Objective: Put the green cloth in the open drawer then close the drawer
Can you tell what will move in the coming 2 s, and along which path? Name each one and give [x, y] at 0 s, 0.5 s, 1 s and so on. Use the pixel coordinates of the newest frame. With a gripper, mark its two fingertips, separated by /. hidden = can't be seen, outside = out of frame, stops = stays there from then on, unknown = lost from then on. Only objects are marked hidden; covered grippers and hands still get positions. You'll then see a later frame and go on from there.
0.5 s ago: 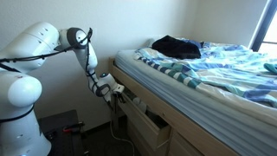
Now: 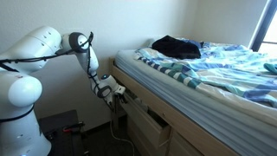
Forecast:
gripper: [127, 103]/[127, 103] [128, 103]/[127, 103] [124, 106]/[124, 106] [118, 105]/[118, 105] [109, 101]/[109, 101]

